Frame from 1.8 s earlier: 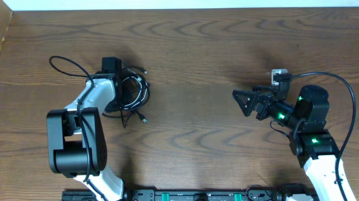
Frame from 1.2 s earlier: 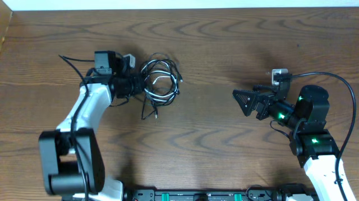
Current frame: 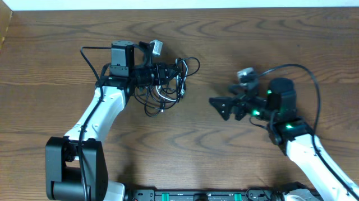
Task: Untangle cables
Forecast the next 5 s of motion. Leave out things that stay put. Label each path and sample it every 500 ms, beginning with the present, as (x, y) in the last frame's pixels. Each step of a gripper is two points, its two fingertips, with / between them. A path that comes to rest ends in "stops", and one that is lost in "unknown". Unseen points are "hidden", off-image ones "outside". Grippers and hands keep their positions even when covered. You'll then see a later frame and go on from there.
black cable bundle: (165, 87) (165, 88) (166, 90) (166, 92) (167, 93) (176, 104) (204, 111) (211, 106) (216, 108) (212, 109) (211, 110)
white cable: (173, 87) (173, 87) (173, 87) (173, 88) (173, 90) (182, 99) (199, 105) (209, 104) (212, 107) (208, 111) (212, 113)
robot's left gripper: (179, 71)/(179, 71) (179, 69)/(179, 69) (179, 69)/(179, 69) (185, 72)/(186, 72) (175, 75)/(190, 71) (158, 86)/(179, 82) (152, 94)/(174, 90) (171, 96)/(193, 100) (192, 91)/(208, 97) (185, 87)/(204, 92) (154, 93)/(178, 95)
robot's right gripper: (209, 100)/(225, 88) (186, 98)/(203, 84) (172, 95)/(190, 80) (175, 93)/(180, 88) (178, 92)/(178, 92) (192, 89)/(192, 89) (212, 83)/(212, 83) (216, 77)/(216, 77) (218, 77)/(218, 77) (212, 79)/(212, 79) (215, 76)/(215, 76)

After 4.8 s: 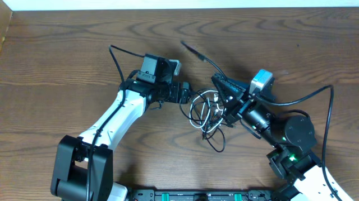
black cable bundle: (208, 109) (216, 112) (224, 116) (224, 117) (213, 113) (202, 110) (191, 106) (197, 101) (198, 102) (197, 104) (196, 106)
white cable: (206, 111) (219, 114) (228, 118) (228, 119) (216, 114) (203, 108) (184, 105) (181, 104) stops
robot's left gripper: (171, 89)/(193, 93) (133, 97)/(157, 94) (164, 95)/(186, 100) (196, 98)/(216, 111) (193, 96)/(214, 105) (169, 94)/(193, 100) (135, 93)/(157, 94) (135, 94)/(157, 95) (138, 94)/(160, 95) (143, 95)/(152, 95) (147, 95)/(149, 95)
robot's right gripper: (214, 77)/(214, 77) (225, 72)/(225, 72) (228, 70)/(228, 70) (228, 70)/(228, 70) (225, 69)/(225, 69) (224, 70)/(224, 70) (237, 65)/(237, 65) (298, 56)/(298, 56) outside (323, 68)/(356, 81) (280, 70)/(309, 70)

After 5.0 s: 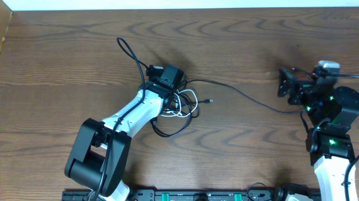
black cable bundle: (196, 106) (199, 105) (201, 104) (204, 104) (206, 105) (209, 107) (210, 102) (212, 95) (224, 97) (212, 108) (211, 114)
white cable: (181, 105) (182, 101) (184, 98) (186, 95) (188, 95) (190, 95) (192, 93) (199, 88) (227, 83) (188, 97) (182, 102)
robot's left gripper: (147, 95)/(149, 95) (160, 84)/(162, 84) (166, 77)/(167, 77) (170, 80)/(172, 80) (172, 81)/(174, 82) (180, 79)/(181, 79) (184, 81)/(186, 81) (149, 88)/(151, 88) (132, 86)/(134, 86) (124, 86)/(126, 86) (143, 79)/(144, 78)
robot's right gripper: (280, 70)/(309, 70) (252, 79)/(269, 77) (220, 83)/(233, 75) (214, 87)/(228, 76) (212, 88)/(222, 83) (195, 100)/(203, 96) (196, 95)/(196, 95) (226, 78)/(226, 78) (288, 69)/(288, 69) (328, 71)/(328, 71) (311, 72)/(313, 74)

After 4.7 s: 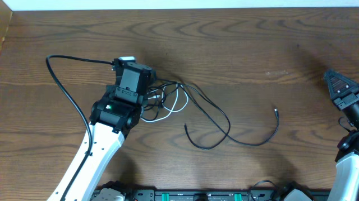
black cable bundle: (205, 113) (216, 114) (216, 111) (215, 110) (213, 110) (213, 111) (213, 112) (214, 116) (216, 116) (221, 114) (230, 112)
white cable: (165, 104) (194, 100) (195, 97) (195, 97) (195, 96) (195, 96) (193, 96) (193, 94) (205, 88) (223, 78) (246, 64)
robot's left gripper: (125, 85)/(127, 85) (157, 74)/(158, 74) (162, 66)/(164, 65) (165, 67)/(167, 66) (166, 67)/(168, 66) (169, 68)/(170, 67) (166, 69)/(167, 68) (155, 76)/(173, 65) (142, 89)/(164, 74) (137, 99)/(160, 85) (137, 103)/(160, 88)
robot's right gripper: (327, 71)/(327, 72) (291, 74)/(293, 77) (239, 84)/(245, 87) (211, 94)/(222, 97) (206, 97)/(216, 102) (206, 96)/(206, 96) (198, 86)/(198, 86) (200, 76)/(200, 76) (221, 60)/(221, 60) (242, 37)/(242, 37) outside

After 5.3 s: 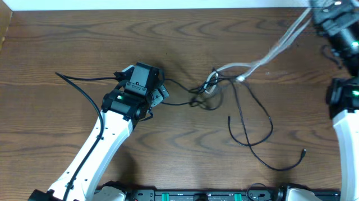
black cable bundle: (233, 112) (236, 112) (241, 111) (249, 109) (256, 107) (260, 106) (262, 107) (264, 107) (263, 107) (262, 106) (257, 107)
white cable: (263, 57) (268, 58) (272, 58) (271, 56) (271, 55) (270, 53) (269, 52) (268, 50) (268, 51) (267, 53) (264, 50)
robot's left gripper: (136, 102)/(159, 88) (145, 105)/(168, 92) (167, 114)/(187, 111) (176, 104)/(177, 104) (161, 93)/(180, 94) (174, 90)/(194, 96) (206, 88)/(224, 100) (226, 89)/(243, 103) (231, 85)/(247, 99) (229, 89)/(230, 89) (193, 82)/(194, 82)
robot's right gripper: outside outside (323, 0)/(323, 0) (319, 3)/(319, 3) (304, 9)/(304, 9) (271, 12)/(271, 12) stops

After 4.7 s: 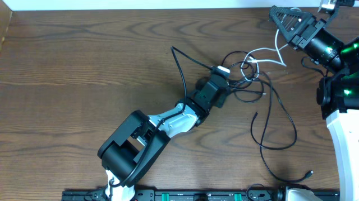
black cable bundle: (261, 106) (254, 108) (244, 109) (235, 113) (228, 117) (223, 121) stops
white cable: (266, 54) (263, 48) (290, 41) (314, 65) (334, 94) (349, 117) hidden hidden hidden hidden (357, 102)
robot's left gripper: (217, 83)/(218, 84) (181, 83)/(182, 83) (166, 87)/(167, 87) (152, 88)/(153, 88) (145, 89)/(146, 89) (149, 91)/(150, 91) (152, 93)/(153, 93) (154, 93)/(154, 93) stops
robot's right gripper: (271, 12)/(271, 12) (282, 3)/(282, 3) outside outside outside outside outside outside outside outside outside

